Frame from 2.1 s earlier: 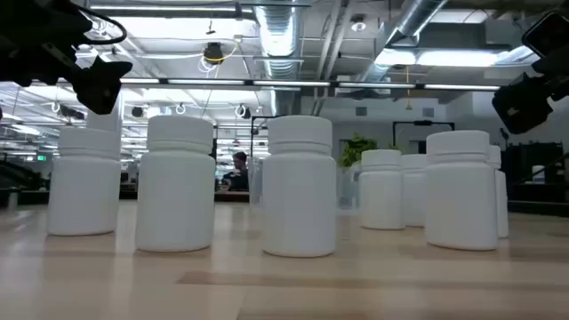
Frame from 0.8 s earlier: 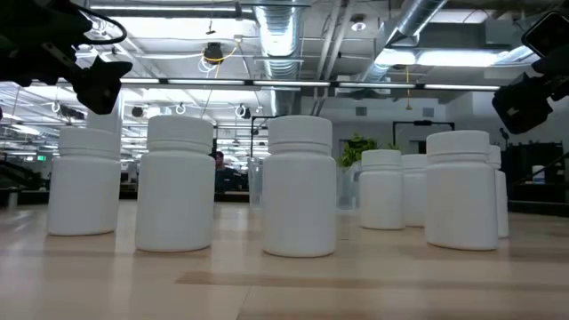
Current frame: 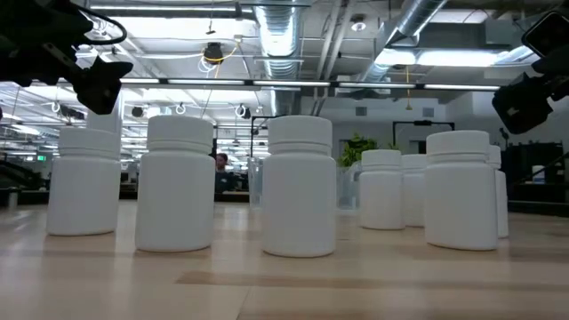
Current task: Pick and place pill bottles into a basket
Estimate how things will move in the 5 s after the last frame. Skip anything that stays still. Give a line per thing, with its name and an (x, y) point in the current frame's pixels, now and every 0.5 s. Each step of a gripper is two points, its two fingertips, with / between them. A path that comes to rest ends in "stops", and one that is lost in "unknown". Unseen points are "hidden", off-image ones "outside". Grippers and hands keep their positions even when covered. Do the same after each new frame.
robot's left gripper: (130, 68)/(93, 32) (132, 72)/(100, 33) (136, 80)/(117, 36) (137, 83)/(124, 36) (144, 66)/(124, 25) (153, 47)/(134, 15) (184, 14)/outside (181, 15)/outside (175, 19)/outside stops
robot's right gripper: (533, 72)/(497, 98) (526, 72)/(490, 94) (517, 64)/(492, 97) (477, 65)/(468, 97) (460, 20)/(449, 49) (454, 25)/(449, 43) (451, 59)/(440, 72) (446, 119)/(431, 125) (444, 128)/(428, 133) (430, 147)/(415, 148) (429, 154)/(410, 153)

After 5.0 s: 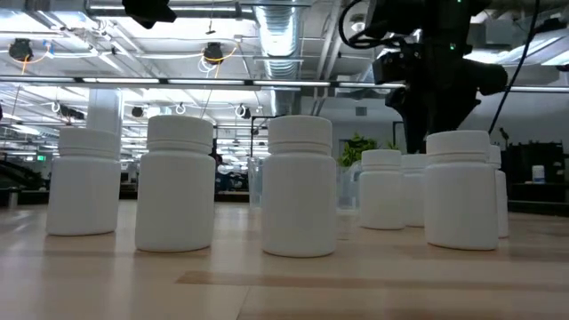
robot's right gripper: (427, 153)/(408, 153) (422, 153)/(403, 153) (422, 153)/(402, 154) (422, 154)/(401, 154) (424, 154)/(402, 155) (433, 193)/(408, 191) (425, 193)/(402, 191) (423, 193)/(407, 191) (420, 177)/(405, 177) (400, 127)/(385, 130) (369, 107)/(358, 109)

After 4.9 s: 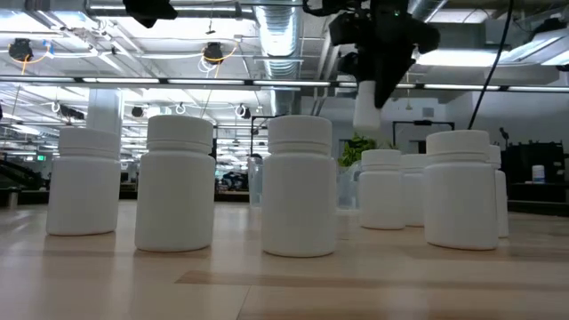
white pill bottle: (367, 106) (349, 115) hidden hidden hidden hidden hidden hidden hidden hidden hidden
robot's right gripper: (375, 107)/(363, 109) (355, 118)/(345, 119) (329, 140)/(320, 139) (324, 170)/(314, 169) (318, 174)/(308, 173) (322, 186)/(310, 184) (322, 186)/(309, 184) (328, 186)/(313, 183) (343, 185)/(326, 182) (321, 144)/(310, 143) (323, 70)/(320, 75)

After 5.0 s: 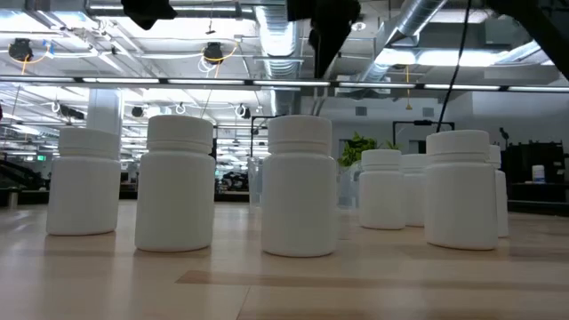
robot's left gripper: (175, 15)/outside (173, 11)/outside (170, 7)/outside (165, 0)/outside (162, 2)/outside (159, 4)/outside (158, 6)/outside (161, 8)/outside (166, 8)/outside stops
robot's right gripper: (323, 70)/(320, 75) outside (478, 19)/(457, 44) (461, 42)/(440, 68) (456, 76)/(430, 95) (444, 121)/(415, 133) (423, 130)/(395, 138) (422, 130)/(396, 139) (433, 149)/(405, 154) (431, 154)/(403, 158) (428, 162)/(400, 166)

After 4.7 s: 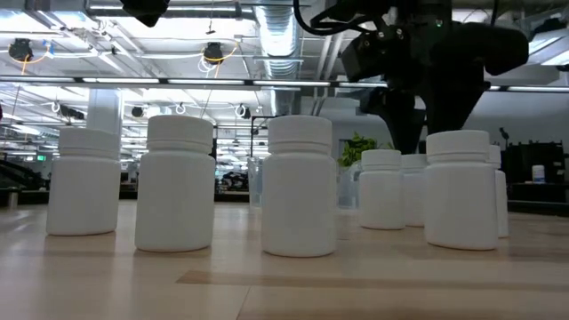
white pill bottle: (416, 190) (416, 190) (415, 190) (414, 188) (398, 166) (369, 130) (353, 119) (346, 131) (340, 147) (334, 162) (333, 164)
robot's right gripper: (435, 162)/(406, 166) (426, 163)/(399, 166) (424, 163)/(401, 166) (423, 164)/(405, 166) (400, 142)/(387, 145) (366, 98)/(358, 103) (353, 100)/(348, 104) (349, 123)/(345, 126) (339, 147)/(334, 149) (334, 147)/(329, 148) (334, 148)/(329, 149)

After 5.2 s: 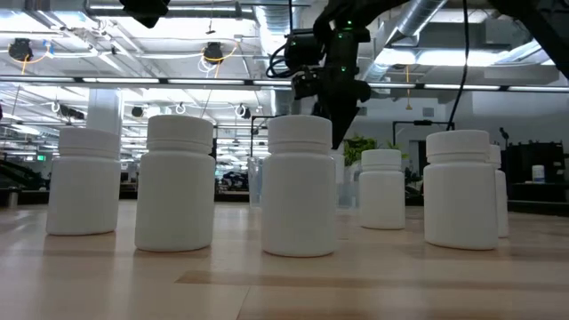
white pill bottle: (333, 164) (335, 172) (335, 172) (332, 172) (331, 172) (331, 172) (331, 172) (331, 172) (332, 172) (333, 188) (331, 189)

